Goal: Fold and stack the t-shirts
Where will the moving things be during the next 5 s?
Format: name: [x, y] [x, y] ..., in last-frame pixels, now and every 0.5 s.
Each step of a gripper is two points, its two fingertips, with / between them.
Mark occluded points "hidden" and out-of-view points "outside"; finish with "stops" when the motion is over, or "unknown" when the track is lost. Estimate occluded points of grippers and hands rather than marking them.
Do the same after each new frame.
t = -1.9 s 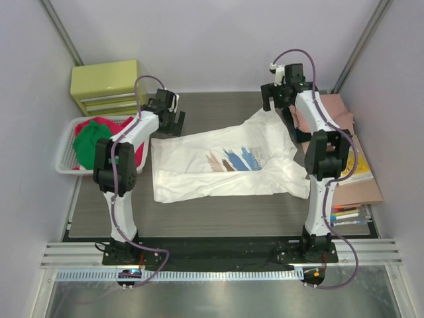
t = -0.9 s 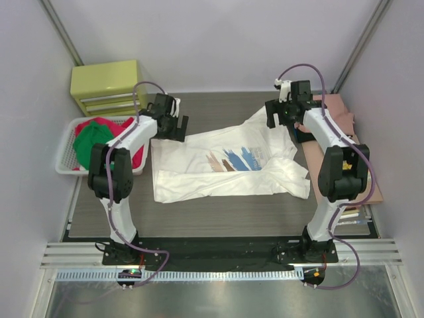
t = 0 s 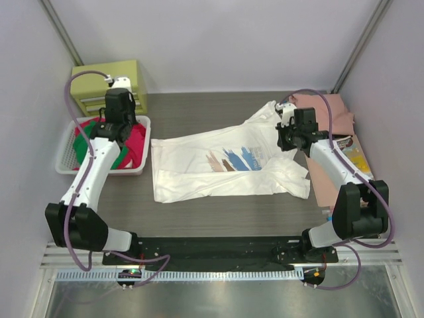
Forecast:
robot's left gripper: [126, 116]/[126, 116] [131, 137]/[131, 137] [131, 132]/[131, 132] [130, 132]/[130, 132] [115, 117]/[115, 117] [159, 149]/[159, 149] [168, 125]/[183, 129] [166, 126]/[181, 130] [165, 128]/[180, 133] [164, 135]/[179, 139] [156, 140]/[172, 144]
robot's right gripper: [279, 143]/[279, 143] [279, 148]/[279, 148] [279, 150]/[279, 150] [277, 153]/[277, 153] [278, 152]/[278, 152] [282, 149]/[282, 149] [260, 106]/[276, 102] [256, 115]/[270, 113] [259, 116]/[265, 115] [262, 119]/[262, 119] [264, 124]/[264, 124]

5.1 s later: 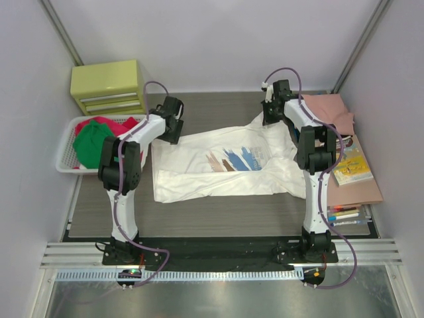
robot's left gripper: [156, 139]/[171, 142] [156, 140]/[165, 143] [159, 142]/[160, 142] [155, 140]/[163, 143] [158, 142]/[160, 143] [158, 142]/[158, 142] [160, 145]/[160, 145] [165, 141]/[165, 141] [164, 144]/[164, 144] [165, 150]/[165, 150] [165, 156]/[165, 156]
robot's right gripper: [264, 124]/[264, 124] [263, 125]/[263, 125] [263, 126]/[263, 126] [263, 126]/[263, 126] [264, 126]/[264, 126] [264, 126]/[264, 126] [267, 131]/[267, 131] [271, 130]/[271, 130] [272, 134]/[272, 134] [275, 141]/[275, 141] [276, 152]/[276, 152]

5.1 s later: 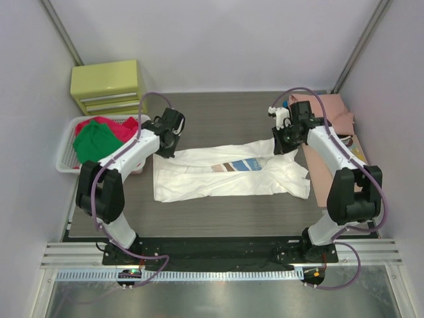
robot's left gripper: [165, 156]/[165, 156] [165, 167]/[165, 167] [163, 169]/[163, 169] [155, 168]/[155, 168] [150, 169]/[171, 172] [152, 167]/[173, 170] [174, 168]/[174, 168] stops
robot's right gripper: [276, 153]/[276, 153] [274, 158]/[274, 158] [280, 159]/[280, 159] [285, 159]/[285, 159] [278, 164]/[294, 158] [283, 159]/[300, 153] [290, 159]/[291, 159] [284, 152]/[295, 150] [289, 154]/[289, 154] [304, 148]/[304, 148] [293, 155]/[311, 151]

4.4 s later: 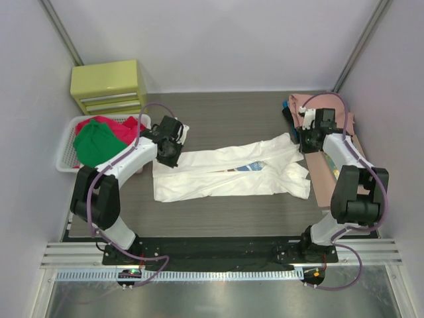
robot's right gripper: [300, 150]/[300, 150] [294, 154]/[312, 150] [290, 165]/[304, 161] [268, 181]/[280, 175] [275, 169]/[275, 169] [274, 172]/[274, 172] [272, 175]/[288, 165] [282, 171]/[299, 164] [291, 169]/[301, 166] [294, 161]/[301, 159] [290, 169]/[296, 168]

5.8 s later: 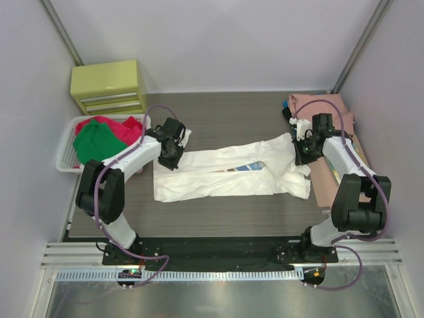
robot's right gripper: [297, 163]/[297, 163] [291, 170]/[304, 165] [295, 161]/[295, 161] [287, 165]/[287, 165] [295, 144]/[295, 144] [286, 153]/[307, 148] [275, 171]/[294, 164] [268, 168]/[286, 161] [267, 169]/[285, 163] [277, 140]/[297, 131] [289, 159]/[289, 159]

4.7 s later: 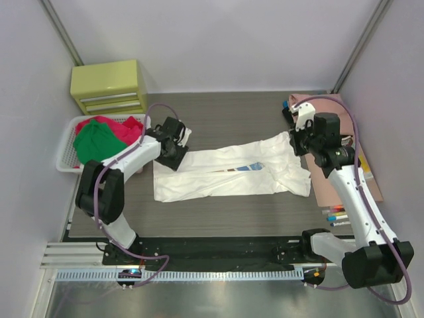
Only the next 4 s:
white t-shirt with blue and brown print: [233, 171] [233, 171] [233, 171] [233, 171] [233, 171] [233, 169] [232, 160] [228, 155] [222, 159]
robot's left gripper: [167, 166]/[174, 169] [169, 163]/[169, 163] [173, 173]/[173, 173] [160, 164]/[180, 173] [164, 172]/[183, 180] [165, 176]/[184, 184] [166, 182]/[185, 190] [195, 198]/[208, 212] [213, 211]/[222, 229]
robot's right gripper: [291, 141]/[291, 141] [285, 163]/[285, 163] [277, 160]/[277, 160] [273, 163]/[293, 156] [271, 171]/[290, 166] [269, 170]/[288, 166] [267, 151]/[285, 146] [250, 128]/[267, 123] [234, 128]/[249, 120]

